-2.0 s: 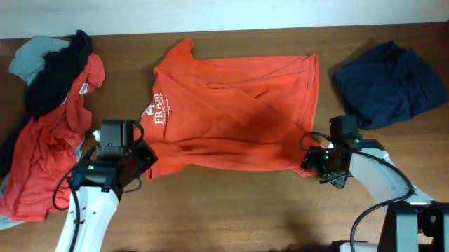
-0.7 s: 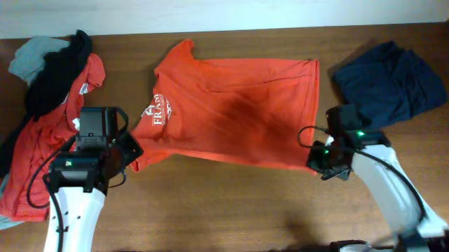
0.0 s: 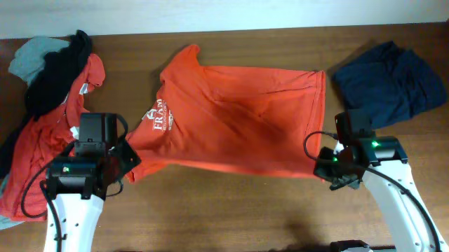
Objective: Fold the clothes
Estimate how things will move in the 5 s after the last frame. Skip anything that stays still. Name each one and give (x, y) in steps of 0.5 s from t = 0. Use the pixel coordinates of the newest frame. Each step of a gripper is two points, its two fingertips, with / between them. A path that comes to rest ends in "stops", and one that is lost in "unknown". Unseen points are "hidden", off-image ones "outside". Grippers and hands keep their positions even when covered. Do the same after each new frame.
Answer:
robot's left gripper: (121, 159)/(121, 159) (123, 134)/(123, 134) (142, 122)/(142, 122) (126, 125)/(154, 108) (125, 91)/(159, 81) (133, 81)/(166, 76) (151, 39)/(183, 38) (160, 37)/(189, 38) (167, 48)/(194, 49) (187, 56)/(190, 56) (176, 45)/(176, 45)
robot's right gripper: (323, 172)/(323, 172) (315, 143)/(315, 143) (309, 133)/(309, 133) (294, 124)/(322, 134) (299, 94)/(331, 101) (294, 95)/(326, 100) (300, 65)/(333, 67) (300, 75)/(331, 77) (300, 75)/(330, 77) (301, 76)/(331, 77) (307, 75)/(336, 78)

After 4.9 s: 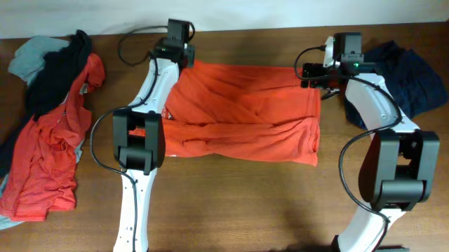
robot's left gripper: (178, 51)/(178, 51) (180, 49)/(180, 49) (178, 49)/(179, 49) (172, 50)/(172, 50) (172, 50)/(172, 50) (170, 50)/(170, 50) (170, 50)/(170, 50) (171, 50)/(171, 50) (171, 49)/(171, 49) (169, 50)/(169, 50) (163, 47)/(163, 47)
robot's right gripper: (304, 76)/(333, 79) (305, 63)/(331, 67) (298, 66)/(320, 70) (300, 63)/(316, 67) (295, 63)/(300, 64) (300, 62)/(308, 65) (304, 59)/(313, 62) (298, 60)/(312, 64) (299, 63)/(305, 64) (306, 65)/(306, 65) (312, 61)/(312, 61)

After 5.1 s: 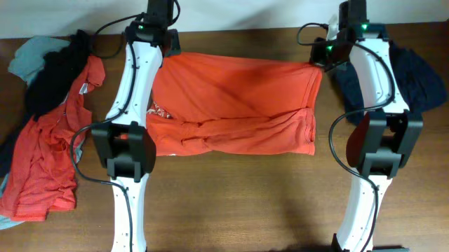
orange-red T-shirt: (223, 106) (222, 116) (218, 123) (216, 127) stops
robot's left gripper: (161, 47)/(161, 47) (158, 71)/(158, 71) (148, 87)/(148, 87) (148, 106)/(148, 106) (138, 114)/(157, 114) (113, 77)/(150, 69) (98, 74)/(139, 60) (117, 75)/(158, 63) (125, 85)/(163, 75) (106, 86)/(144, 75) (105, 88)/(143, 78)
robot's right gripper: (312, 63)/(313, 63) (312, 85)/(313, 85) (309, 102)/(309, 102) (308, 109)/(308, 109) (304, 107)/(312, 110) (298, 91)/(320, 98) (324, 74)/(352, 85) (323, 97)/(355, 107) (304, 122)/(330, 129) (295, 126)/(319, 131) (297, 129)/(318, 133)

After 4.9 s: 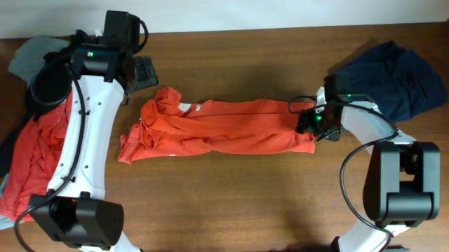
robot's left gripper: (105, 88)/(143, 77) (105, 90)/(143, 79) (105, 90)/(143, 79) (105, 89)/(143, 78) (105, 87)/(143, 76) (105, 86)/(143, 75) (121, 99)/(153, 90) (156, 125)/(184, 119) (161, 137)/(182, 130) (173, 134)/(184, 131) (178, 133)/(178, 133)
robot's right gripper: (297, 129)/(318, 133) (300, 131)/(306, 133) (319, 135)/(319, 136) (314, 122)/(314, 122) (263, 131)/(263, 131) (233, 132)/(259, 127) (251, 112)/(280, 110) (274, 97)/(304, 96) (274, 98)/(305, 97) (283, 95)/(313, 96) (297, 94)/(327, 98)

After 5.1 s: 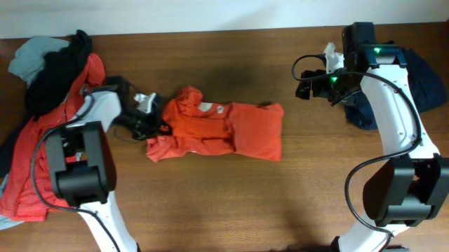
orange-red T-shirt: (217, 129) (196, 123) (220, 122) (234, 126) (242, 128) (242, 127) (241, 127) (241, 129) (240, 132) (239, 132) (248, 125)
robot's left gripper: (169, 132)/(170, 131) (157, 120)/(158, 119) (210, 106)/(212, 106) (234, 111)/(242, 114) (244, 107)/(267, 117) (157, 56)/(190, 52) (108, 76)/(140, 62) (104, 78)/(137, 64) stops
robot's right gripper: (297, 94)/(327, 98) (297, 94)/(327, 98) (297, 94)/(327, 99) (297, 95)/(327, 100) (303, 92)/(333, 99) (285, 95)/(312, 105) (226, 115)/(257, 122) (200, 110)/(226, 113) (220, 117)/(221, 117) (232, 120)/(232, 120) (287, 117)/(288, 117)

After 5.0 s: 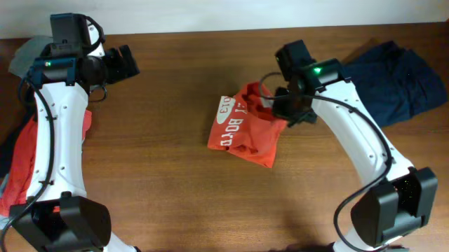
orange-red T-shirt: (248, 125) (255, 130) (254, 130) (254, 131) (253, 132) (256, 131) (260, 130) (261, 130) (256, 132) (251, 133) (255, 125)
robot's right gripper: (287, 117)/(288, 117) (301, 141)/(305, 142) (285, 91)/(315, 97) (258, 100)/(279, 97) (244, 110)/(260, 106) (265, 101)/(265, 101) (289, 113)/(301, 117) (287, 115)/(315, 128) (272, 136)/(299, 149) (261, 142)/(277, 149) (270, 140)/(271, 141)

